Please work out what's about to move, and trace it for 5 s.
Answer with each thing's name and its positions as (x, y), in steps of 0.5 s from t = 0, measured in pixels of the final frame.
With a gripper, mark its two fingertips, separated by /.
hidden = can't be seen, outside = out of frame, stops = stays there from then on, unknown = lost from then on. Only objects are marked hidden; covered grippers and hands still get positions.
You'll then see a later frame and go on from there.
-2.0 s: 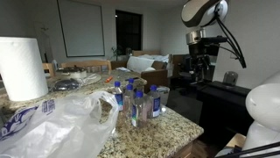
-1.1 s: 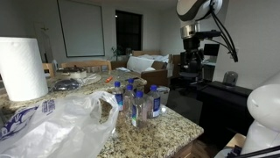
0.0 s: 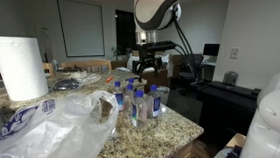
clear water bottle with blue cap: (154, 103) (154, 103) (154, 103) (156, 94) (159, 82) (149, 65) (114, 76) (96, 89) (83, 104) (75, 113) hidden
clear water bottle with blue cap: (139, 111) (139, 111) (139, 111) (139, 111) (139, 111) (139, 111) (139, 111) (133, 114) (126, 119) (120, 122) (117, 123)
clear water bottle with blue cap: (129, 102) (129, 102) (129, 102) (129, 102) (129, 102) (129, 102) (129, 102) (127, 102) (124, 102) (120, 103) (117, 107)
gripper: (156, 78)/(141, 82) (160, 87)/(144, 87) (158, 89)/(147, 89) (160, 92)/(154, 92) (166, 76)/(160, 76) (157, 53)/(152, 52) (125, 60)/(120, 58) (103, 79)/(98, 76) (97, 101)/(92, 98) (89, 106)/(84, 102) (93, 105)/(88, 100)

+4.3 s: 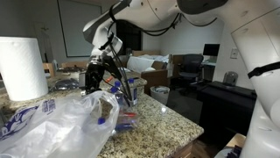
clear water bottle with blue cap: (120, 122) (118, 123) (116, 124) stops
clear water bottle with blue cap: (122, 102) (118, 106) (115, 109) (112, 112) stops
gripper: (89, 106)/(84, 102) (92, 105)/(87, 101) (95, 109)/(87, 100) (95, 105)/(85, 95) (112, 89)/(104, 84) (117, 88)/(108, 89) (124, 76)/(112, 78) (126, 81)/(111, 84) (129, 81)/(115, 83) (126, 83)/(120, 84) (125, 82)/(119, 83)

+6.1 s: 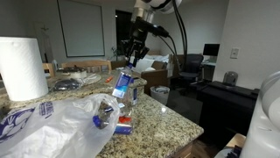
clear water bottle with blue cap: (123, 82) (105, 92) (80, 108) (69, 135) hidden hidden hidden hidden hidden hidden hidden
gripper: (133, 67)/(128, 66) (119, 76)/(113, 74) (97, 90)/(91, 87) (83, 116)/(76, 113) (88, 107)/(76, 98) (108, 81)/(96, 71) (135, 67)/(127, 62) (139, 83)/(127, 83) (141, 79)/(127, 78) (138, 75)/(124, 74) (142, 78)/(131, 78)

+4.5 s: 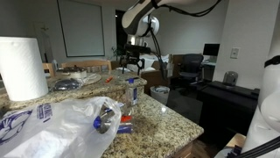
clear water bottle with blue cap: (131, 93) (131, 93) (132, 93) (132, 93) (131, 93) (127, 93) (113, 90) (98, 88) (79, 101) hidden hidden
gripper: (138, 75)/(124, 74) (142, 78)/(130, 78) (142, 80)/(131, 81) (139, 79)/(127, 80) (134, 83)/(128, 83) (132, 82)/(127, 82) (140, 70)/(134, 69) (121, 67)/(116, 63) (90, 92)/(82, 89) (74, 114)/(64, 110) (95, 108)/(76, 102)

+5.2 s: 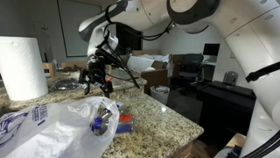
gripper: (107, 100)/(88, 95) (120, 94)/(106, 96) (124, 90)/(111, 94) (128, 87)/(116, 92) (113, 105)/(102, 112) (97, 120)/(87, 128) (100, 121)/(90, 128) (95, 126)/(87, 132) (76, 124)/(67, 129) (82, 107)/(74, 110) (100, 109)/(95, 112)

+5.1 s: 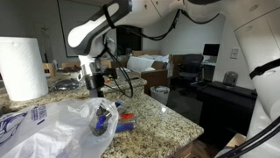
clear water bottle with blue cap: (119, 123) (122, 127) stops
gripper: (104, 112)/(100, 115) (109, 122)/(106, 127) (102, 125)/(95, 135) (103, 119)/(92, 130) (109, 102)/(101, 113) (112, 91)/(111, 100) (109, 91)/(109, 100) (95, 98)/(96, 109) (90, 109)/(95, 118) (98, 105)/(104, 112) (96, 108)/(102, 116)

